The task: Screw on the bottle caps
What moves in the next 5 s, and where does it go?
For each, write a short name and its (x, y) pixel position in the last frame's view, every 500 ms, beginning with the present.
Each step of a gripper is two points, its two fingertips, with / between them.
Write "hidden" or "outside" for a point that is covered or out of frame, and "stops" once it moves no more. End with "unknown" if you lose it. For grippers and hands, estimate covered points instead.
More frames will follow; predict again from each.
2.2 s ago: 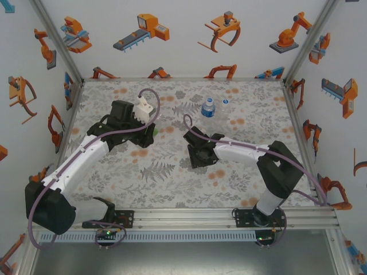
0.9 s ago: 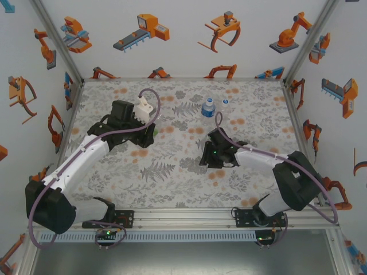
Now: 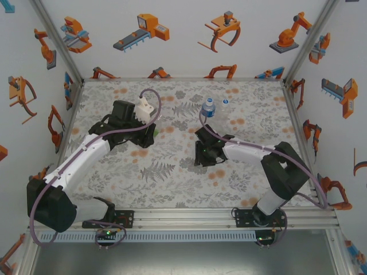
robot's right gripper: (196, 156)/(203, 157) (192, 155)/(200, 155) (192, 156)/(200, 156) (192, 155)/(199, 155) (192, 156)/(200, 156) (191, 157)/(195, 157) (193, 153)/(198, 156) (203, 152)/(211, 155) (187, 152)/(196, 151) (187, 156)/(195, 155) (188, 156)/(195, 155)

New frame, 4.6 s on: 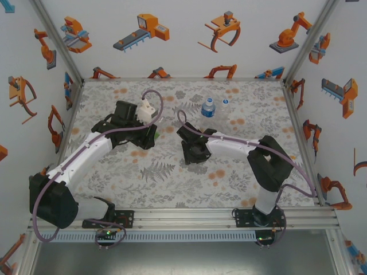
clear bottle with green label: (153, 131) (154, 132) (154, 132) (156, 133) (159, 135) (160, 143) (162, 150) stops
robot's left gripper: (150, 130)/(158, 135) (151, 131)/(158, 136) (151, 131)/(159, 137) (151, 131)/(159, 137) (156, 133)/(163, 140) (158, 137)/(163, 148) (162, 145)/(164, 157) (163, 148)/(164, 160) stops
robot's right gripper: (186, 155)/(195, 154) (188, 156)/(195, 155) (188, 156)/(195, 155) (188, 156)/(194, 154) (185, 146)/(192, 144) (183, 135)/(188, 130) (178, 148)/(179, 139) (175, 150)/(175, 141) stops

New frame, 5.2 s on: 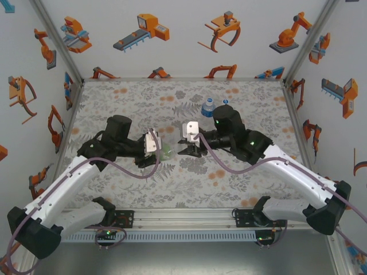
clear bottle with green label: (163, 151) (162, 143) (163, 140) (166, 137) (168, 139) (171, 141) (171, 143) (172, 144) (173, 146) (172, 147) (169, 144)
white bottle cap: (179, 148) (177, 139) (179, 136) (182, 134) (185, 135) (188, 137) (188, 140) (188, 141) (189, 142) (189, 143) (185, 140)
robot's left gripper: (165, 147)/(165, 159) (164, 137)/(165, 149) (167, 134)/(168, 145) (170, 131)/(171, 143) (171, 131)/(172, 143) (173, 137)/(173, 148) (174, 139)/(173, 151) (174, 139)/(173, 151) (175, 141)/(174, 152) (175, 142)/(174, 154) (172, 139)/(172, 150)
robot's right gripper: (174, 150)/(174, 142) (174, 129)/(177, 126) (182, 123)/(185, 127) (183, 120)/(190, 124) (189, 116)/(196, 114) (186, 139)/(187, 125) (183, 143)/(182, 131) (182, 142)/(182, 133) (184, 145)/(184, 136) (185, 147)/(184, 138) (182, 132)/(186, 126)

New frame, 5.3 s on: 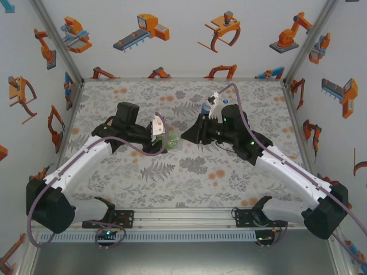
clear bottle with green label: (167, 141) (167, 139) (170, 143) (172, 148) (171, 145) (170, 141) (169, 139) (170, 140) stops
white bottle cap: (183, 138) (182, 136) (185, 140) (188, 144) (187, 142) (184, 138) (184, 135) (186, 136) (187, 137) stops
robot's left gripper: (172, 136)/(172, 147) (172, 134)/(173, 145) (175, 140)/(174, 151) (176, 143)/(174, 155) (176, 144)/(174, 155) (174, 135)/(174, 147) (172, 134)/(173, 145) (174, 134)/(175, 145) stops
robot's right gripper: (185, 124)/(189, 125) (185, 122)/(190, 123) (182, 138)/(184, 130) (185, 148)/(184, 138) (185, 149)/(184, 139) (186, 125)/(191, 123) (189, 121)/(193, 126) (195, 115)/(203, 121) (193, 119)/(199, 126) (193, 125)/(197, 131) (192, 125)/(196, 132)

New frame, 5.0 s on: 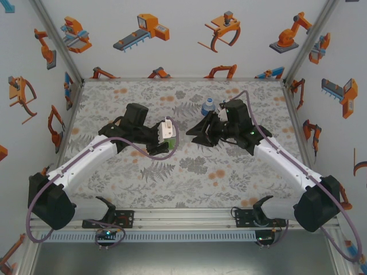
clear bottle with green label: (171, 142) (171, 142) (172, 141) (174, 141) (176, 143) (177, 146) (177, 148) (176, 144) (174, 141) stops
white bottle cap: (189, 138) (189, 138) (189, 138) (190, 137) (193, 140) (194, 143) (194, 144) (194, 140) (192, 138) stops
robot's right gripper: (192, 125)/(196, 132) (192, 125)/(195, 131) (192, 126)/(195, 131) (193, 124)/(196, 124) (193, 138)/(194, 130) (195, 146)/(194, 137) (194, 147)/(194, 137) (195, 135)/(198, 124) (201, 115)/(208, 121) (198, 124)/(202, 132) (197, 124)/(200, 130)

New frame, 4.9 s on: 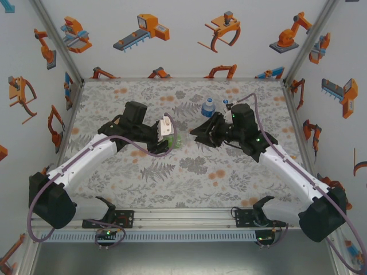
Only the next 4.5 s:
robot's right gripper: (197, 124)/(200, 130) (196, 125)/(198, 130) (192, 125)/(195, 126) (190, 135)/(191, 130) (191, 127)/(193, 127) (192, 128)/(195, 133) (194, 122)/(200, 130) (198, 120)/(204, 114) (195, 145)/(195, 130) (191, 144)/(191, 135)

